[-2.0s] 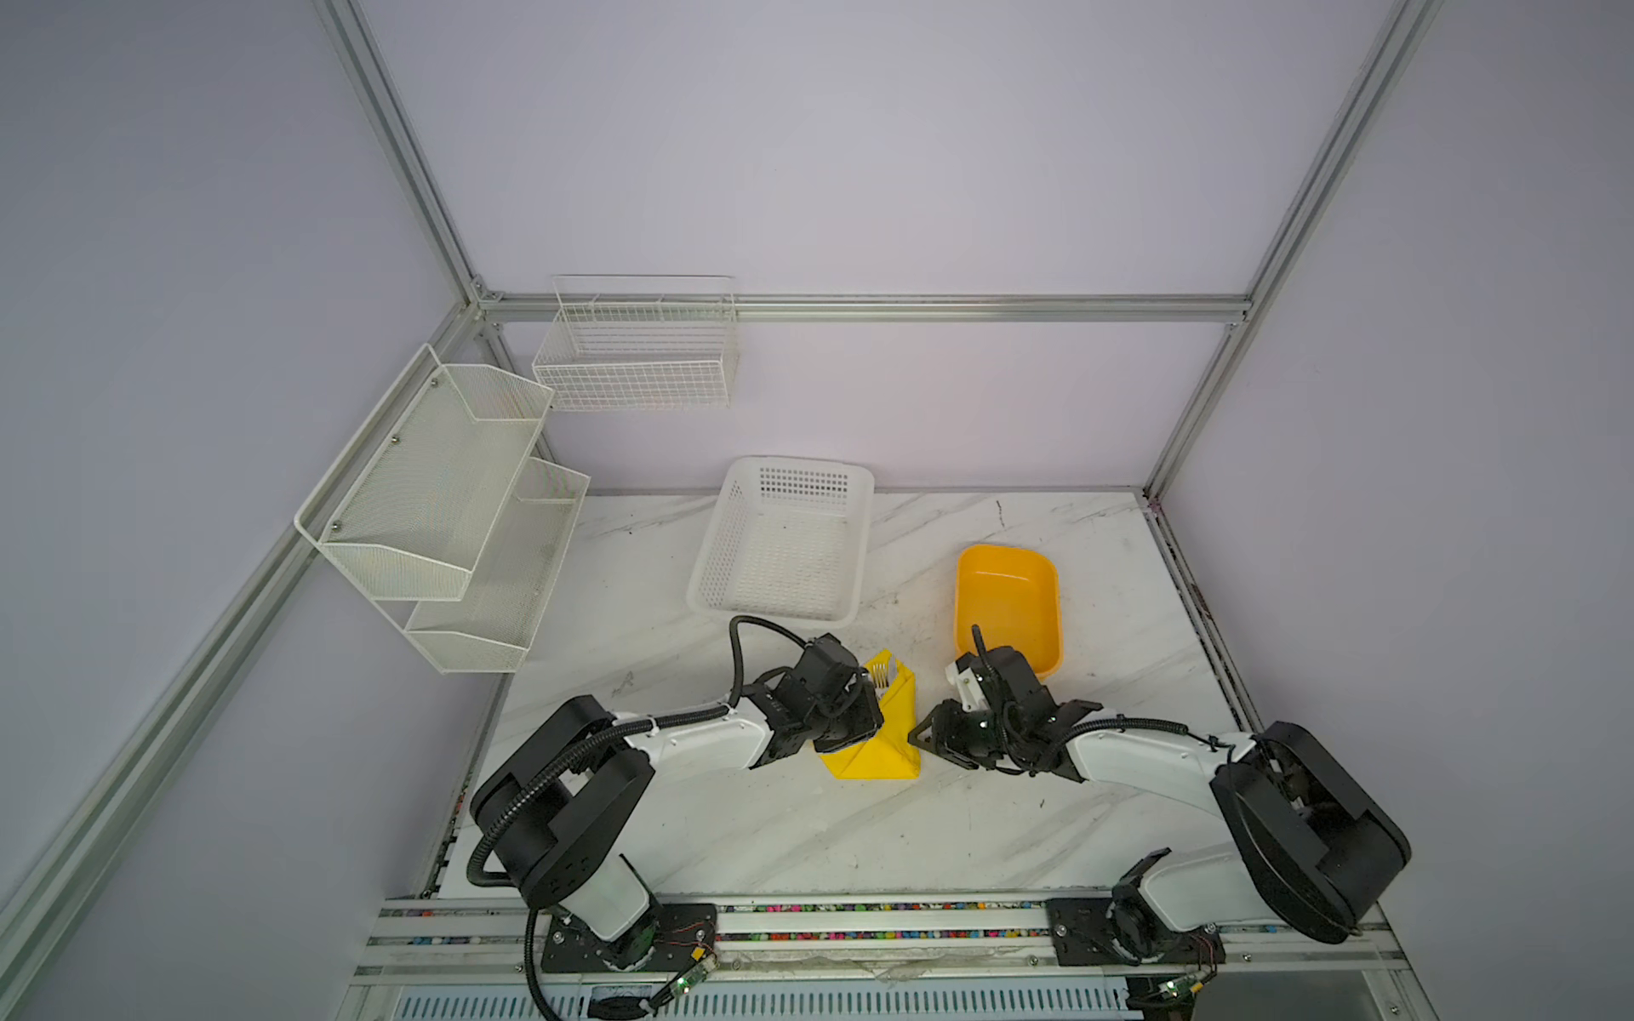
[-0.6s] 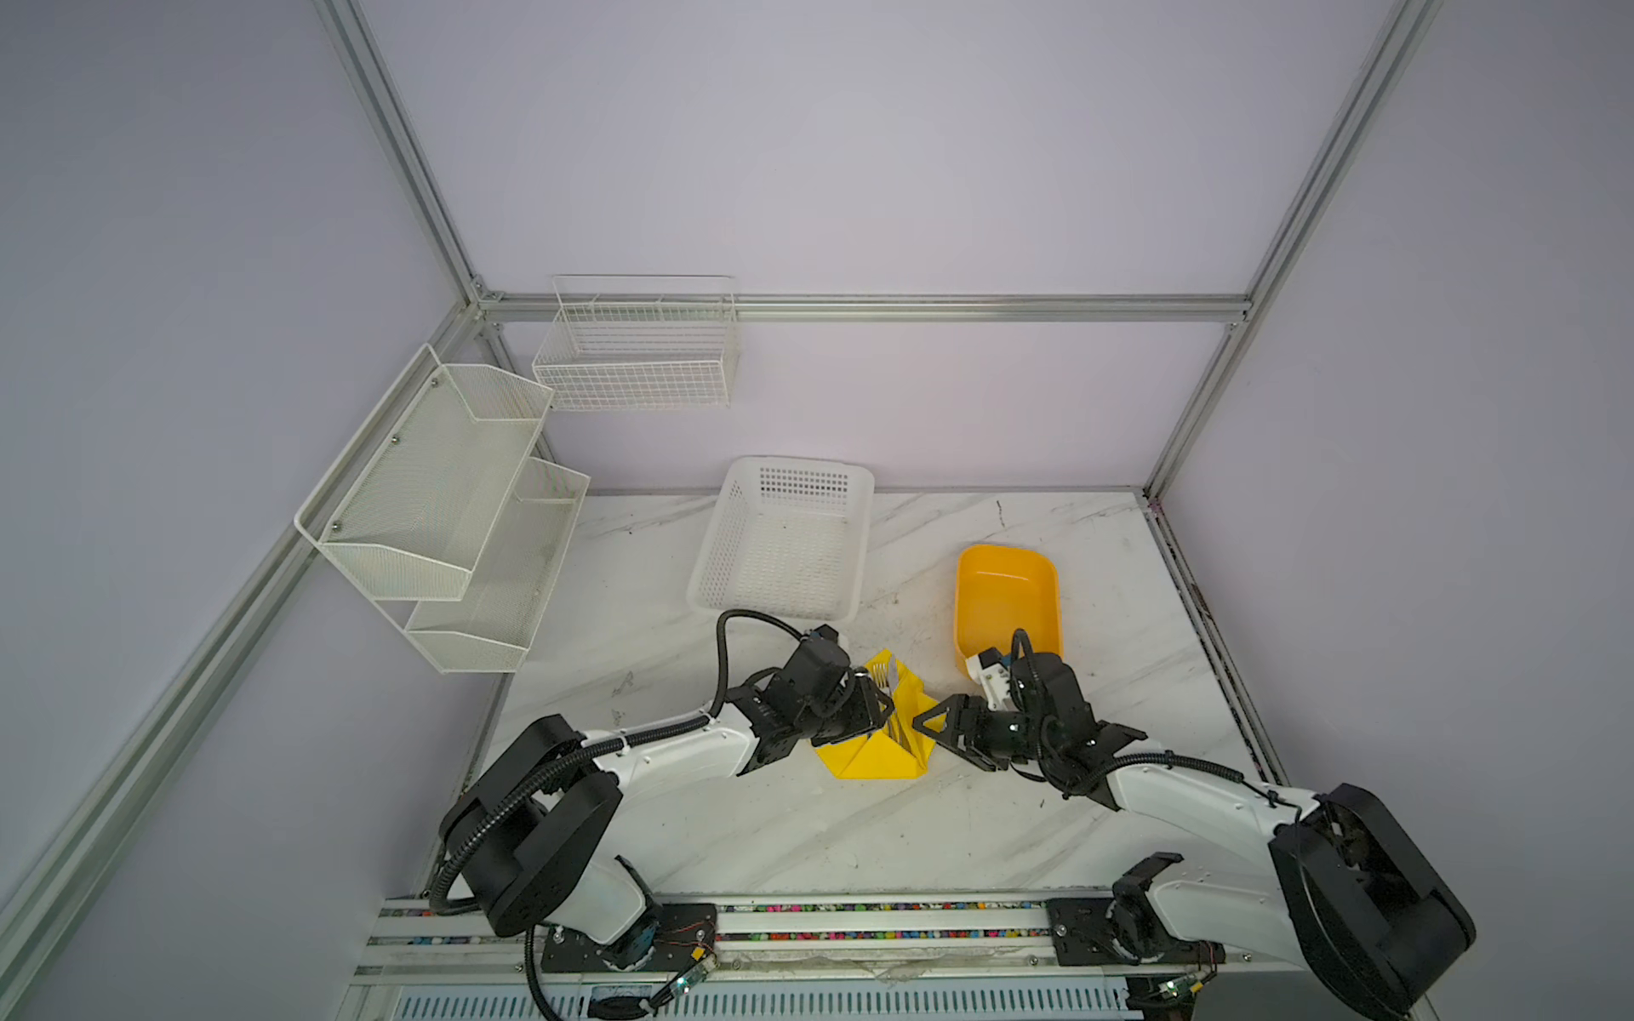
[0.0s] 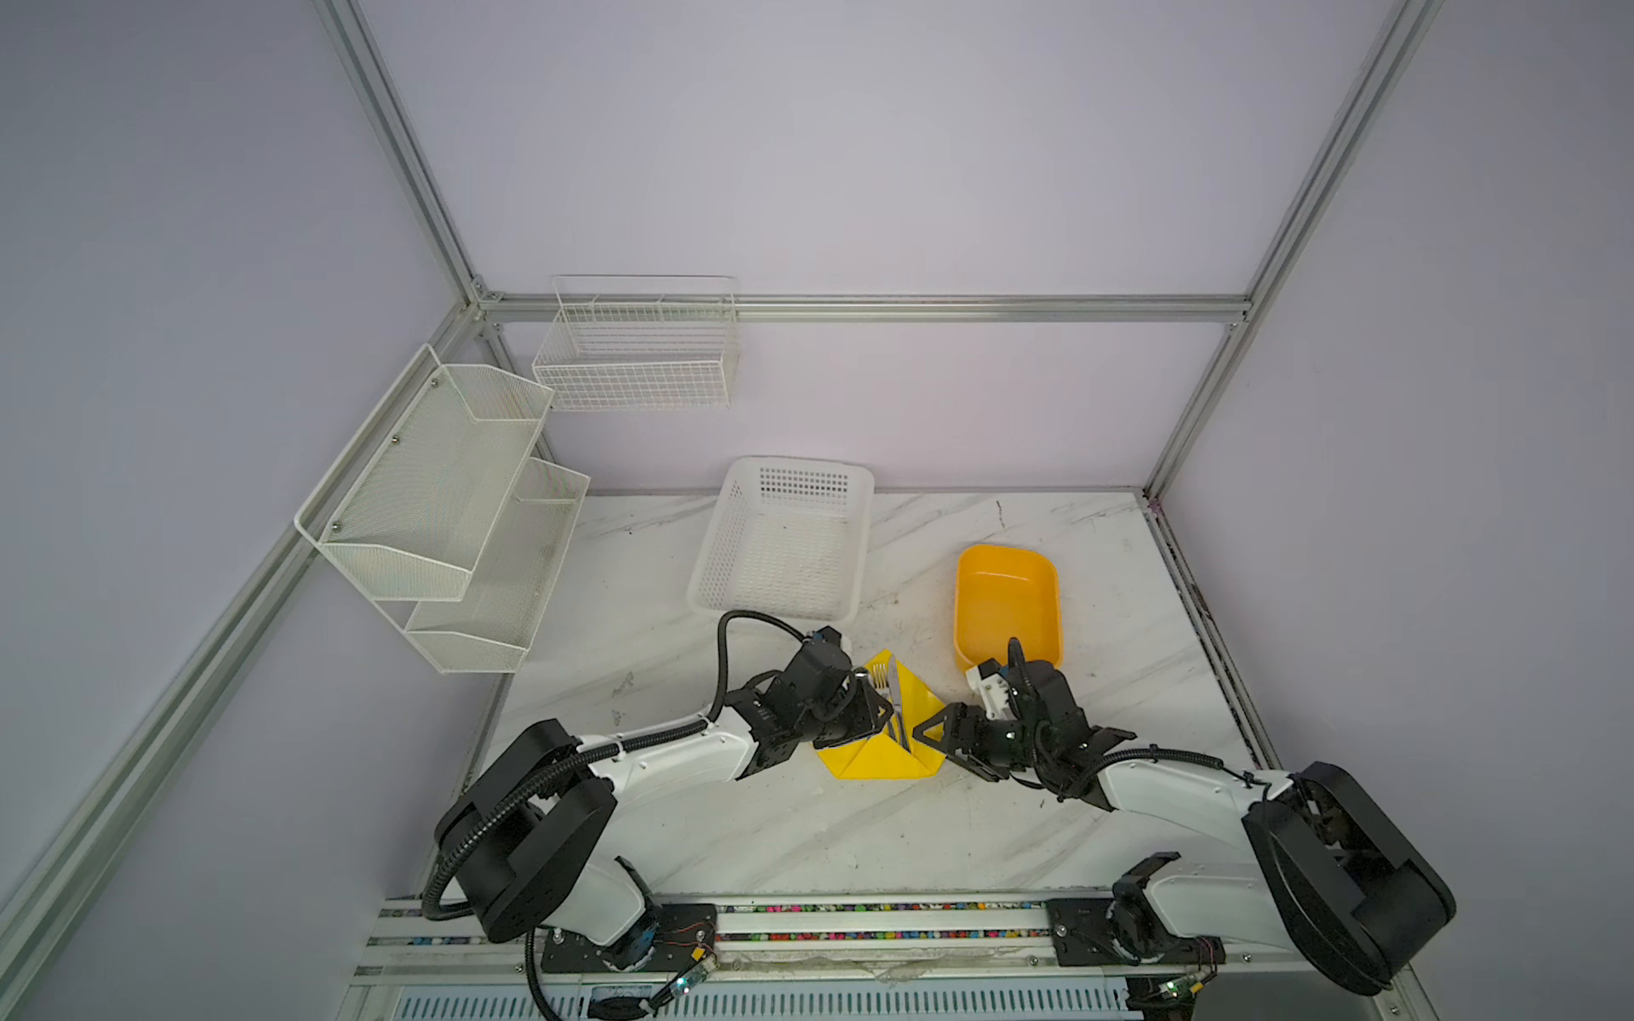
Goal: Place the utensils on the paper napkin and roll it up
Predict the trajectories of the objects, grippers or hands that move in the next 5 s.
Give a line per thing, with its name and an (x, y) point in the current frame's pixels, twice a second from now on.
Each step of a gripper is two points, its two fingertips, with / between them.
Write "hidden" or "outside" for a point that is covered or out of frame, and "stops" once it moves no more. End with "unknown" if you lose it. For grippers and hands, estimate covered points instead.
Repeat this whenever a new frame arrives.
robot's left gripper: (878, 716)/(892, 710) (902, 760)/(903, 760) (916, 763)/(917, 763) (917, 764)/(918, 764) (907, 725)/(909, 724) (885, 725)/(890, 723) (863, 714)/(874, 708) (854, 718)/(885, 698) (847, 738)/(881, 715) (853, 737)/(879, 720) (854, 741)/(861, 737)
robot's right gripper: (915, 732)/(942, 751) (922, 721)/(939, 734) (915, 732)/(932, 747) (922, 737)/(931, 744) (917, 727)/(921, 730) (902, 722)/(909, 726) (888, 726)/(891, 727) (873, 740)/(877, 741) stops

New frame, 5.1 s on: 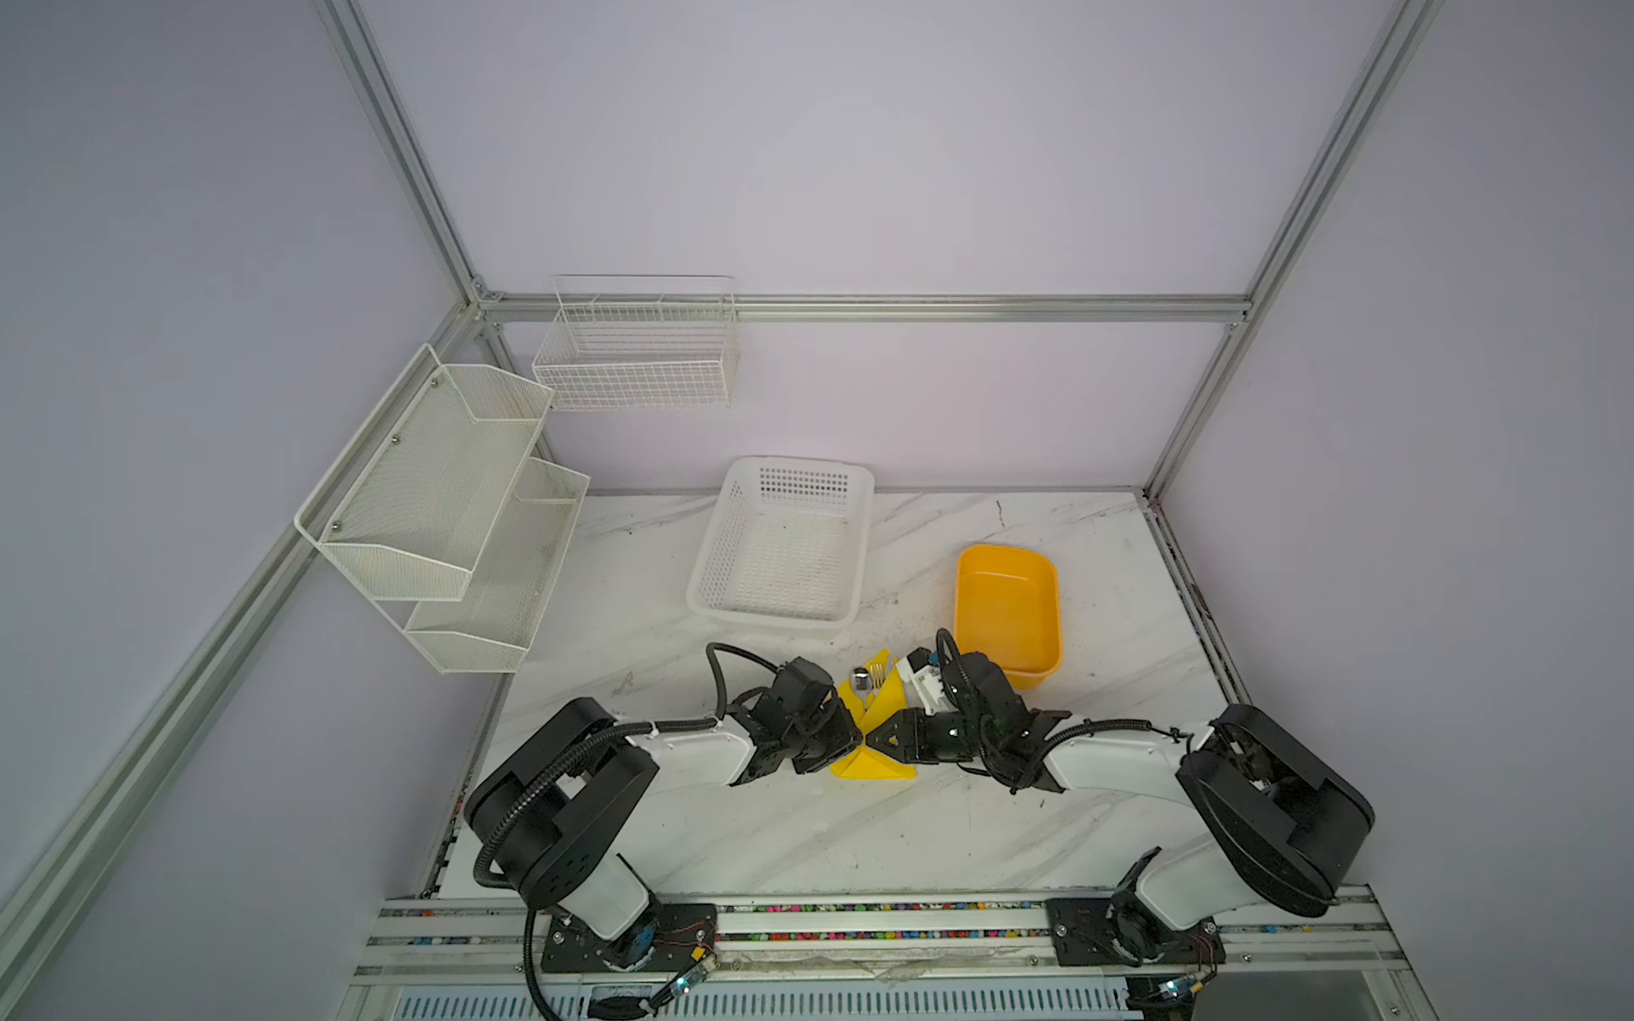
robot's right gripper: (866, 742)/(878, 743) (905, 715)/(918, 720) (915, 731)/(927, 736) (912, 735)/(921, 739) (913, 737)/(922, 741) (911, 744)/(917, 746) (894, 780)/(897, 781) (897, 759)/(900, 760) (905, 768)/(909, 769) (898, 763)/(902, 765) (884, 766)/(889, 767)

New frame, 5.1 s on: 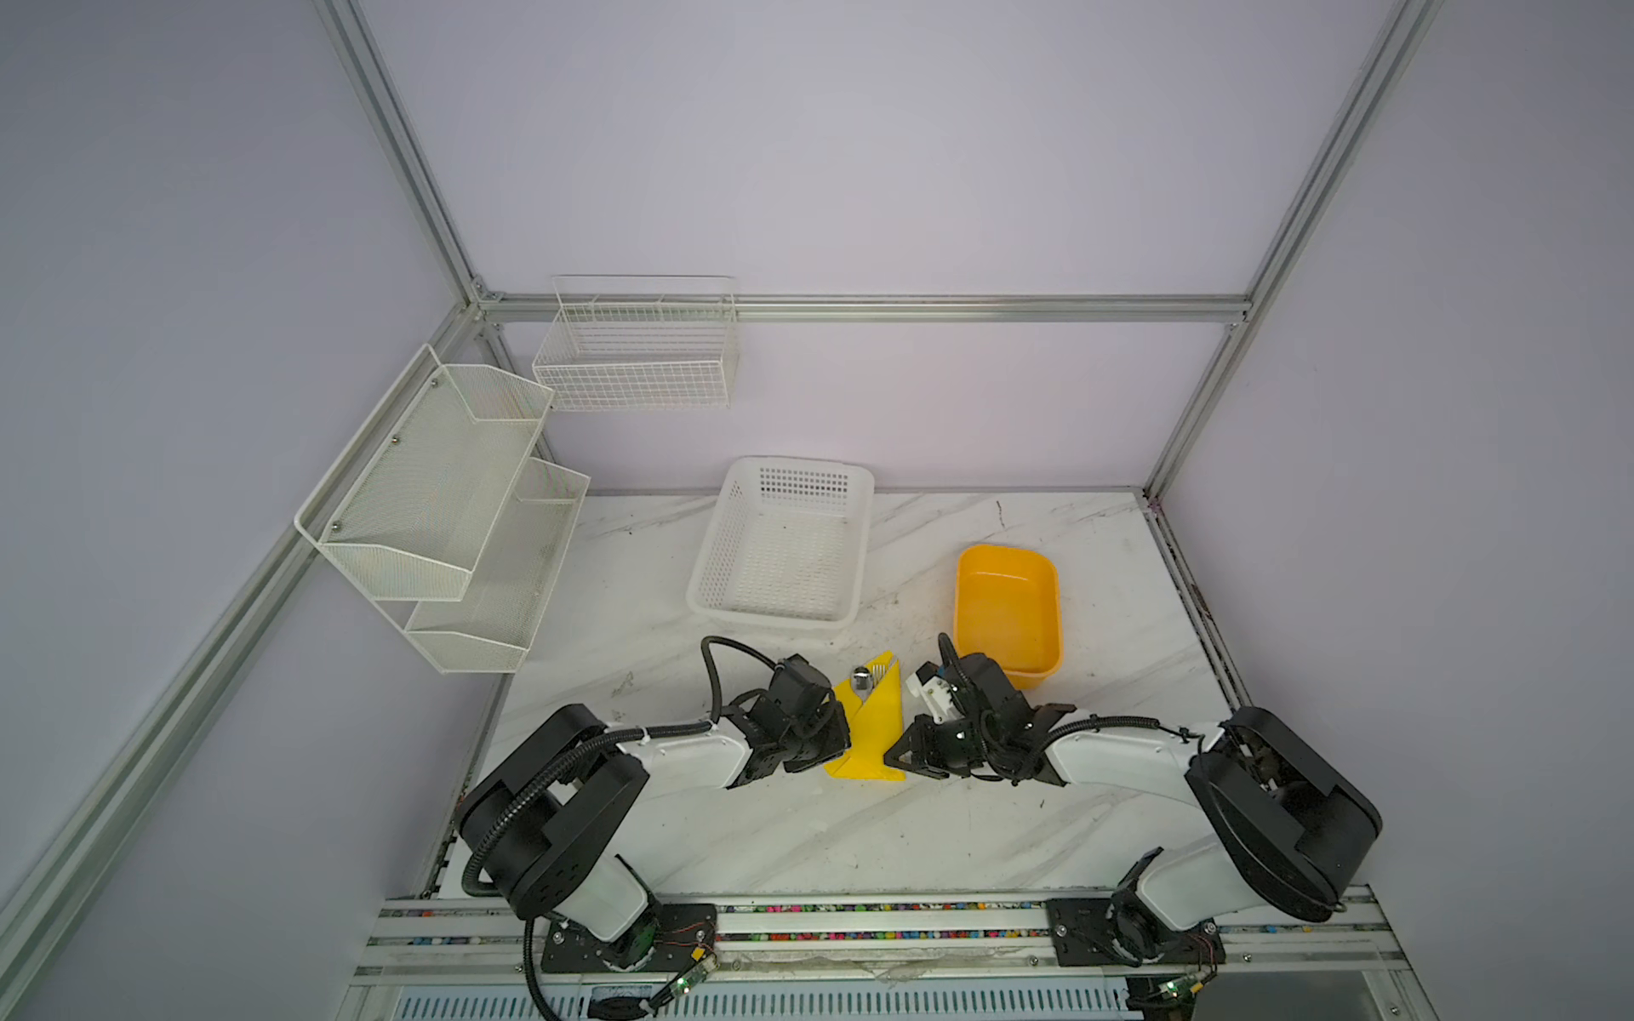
robot's left gripper: (846, 737)/(848, 737) (846, 736)/(847, 736) (845, 732)/(847, 732) (845, 734)/(846, 734) (845, 734)/(846, 734) (845, 734)/(846, 734) (810, 722)/(843, 710) (794, 735)/(828, 722) (804, 732)/(827, 723) (817, 725)/(820, 724) (839, 708)/(840, 707)

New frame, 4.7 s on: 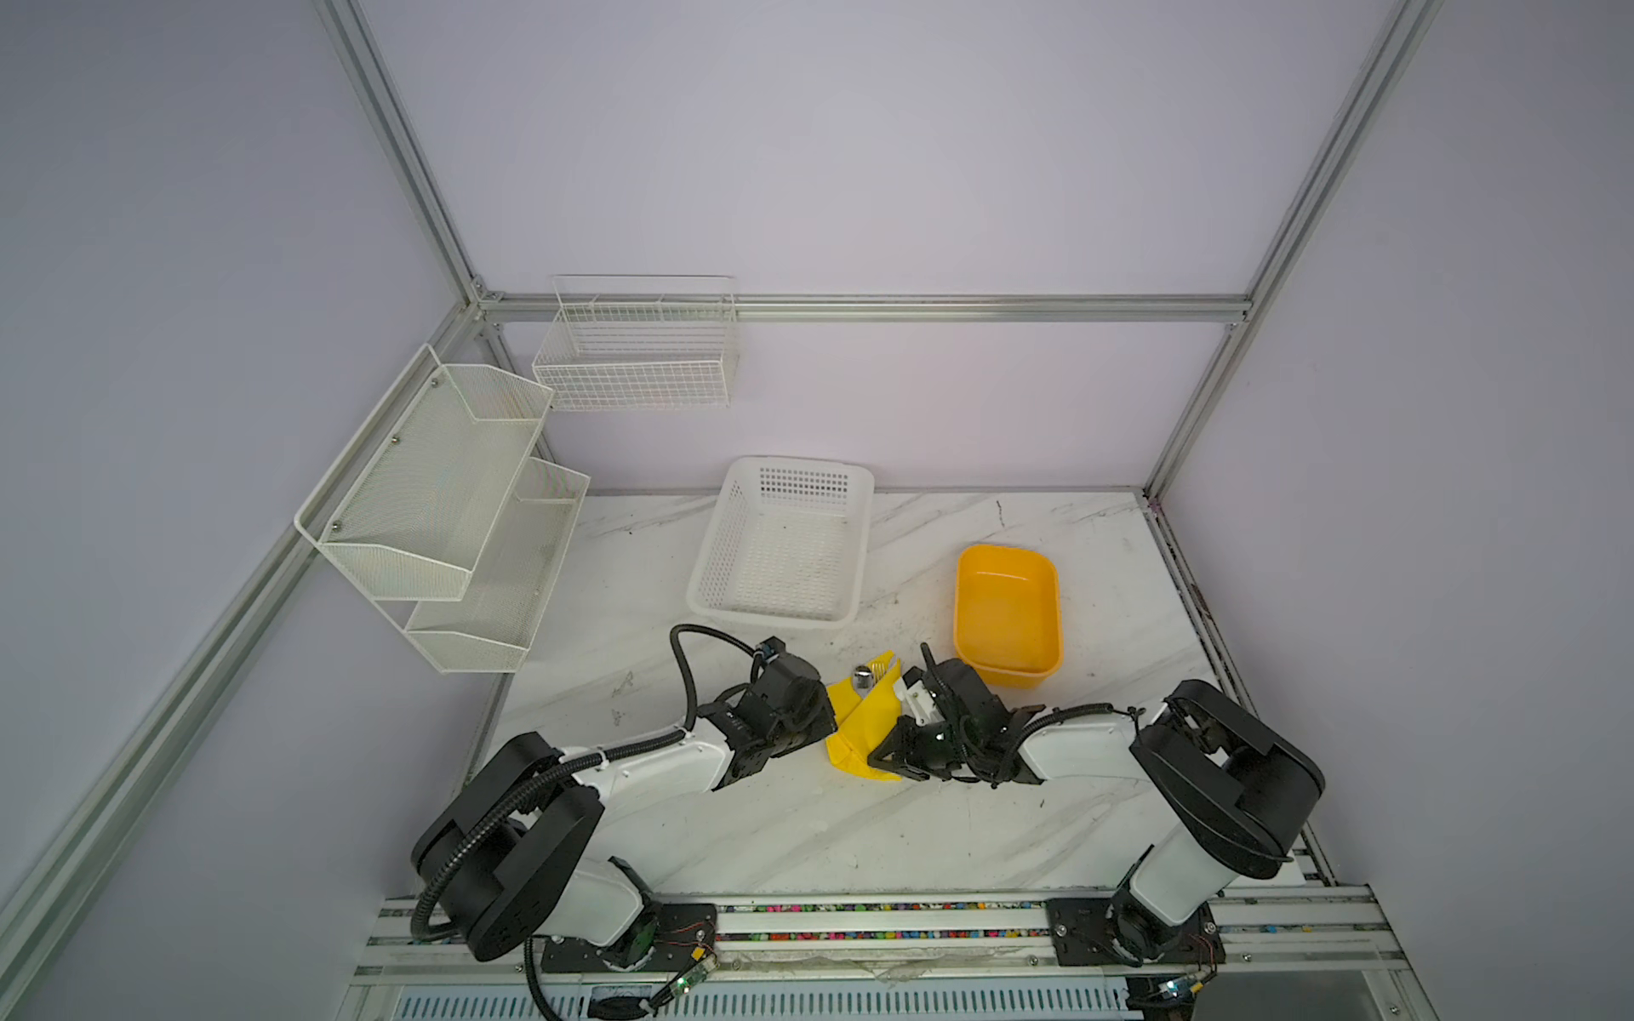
robot's left gripper: (825, 713)/(826, 712) (844, 712)/(845, 712) (855, 718)/(857, 718) (864, 720)/(865, 719) (875, 711)/(876, 710) (887, 705)/(888, 704) (888, 702)/(889, 701) (891, 703)/(893, 702) (910, 703)/(911, 702) stops
robot's right gripper: (869, 761)/(874, 762) (869, 760)/(874, 762) (869, 760)/(874, 762) (869, 760)/(874, 761) (869, 759)/(874, 761) (871, 759)/(875, 760) (884, 757)/(890, 760) (879, 761)/(884, 763) (879, 761)/(884, 763) (883, 758)/(891, 761) (889, 751)/(913, 763)

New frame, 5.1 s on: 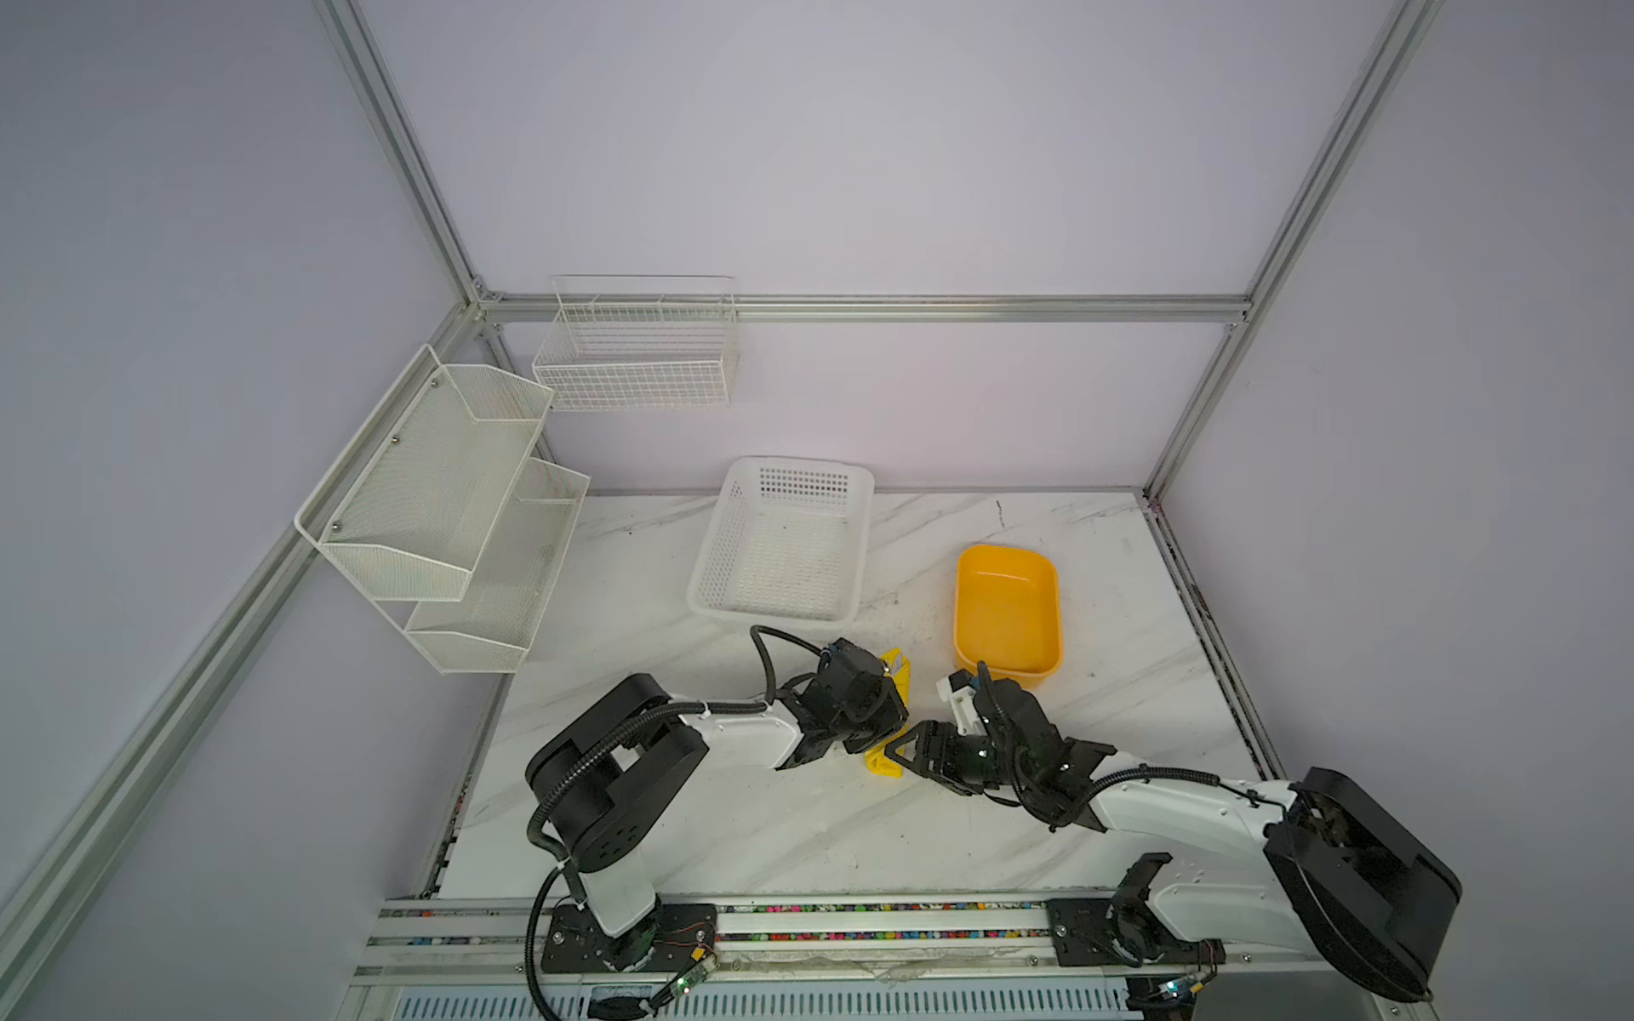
yellow paper napkin: (888, 715) (891, 713) (894, 712) (895, 712) (899, 714) (904, 716) (909, 717) (911, 720) stops
robot's left gripper: (906, 714)/(907, 713) (907, 711)/(908, 711) (914, 709)/(915, 708) (913, 711)/(916, 709) (896, 709)/(911, 701) (861, 719)/(887, 708) (871, 730)/(896, 720) (885, 733)/(901, 727) stops
robot's right gripper: (887, 751)/(914, 764) (880, 743)/(907, 763) (893, 735)/(911, 752) (900, 745)/(907, 752) (903, 755)/(905, 756) (907, 759)/(909, 760) (914, 763)/(915, 764) (918, 768)/(920, 769) (910, 748)/(932, 770) (907, 752)/(917, 762) (922, 765)/(924, 768)

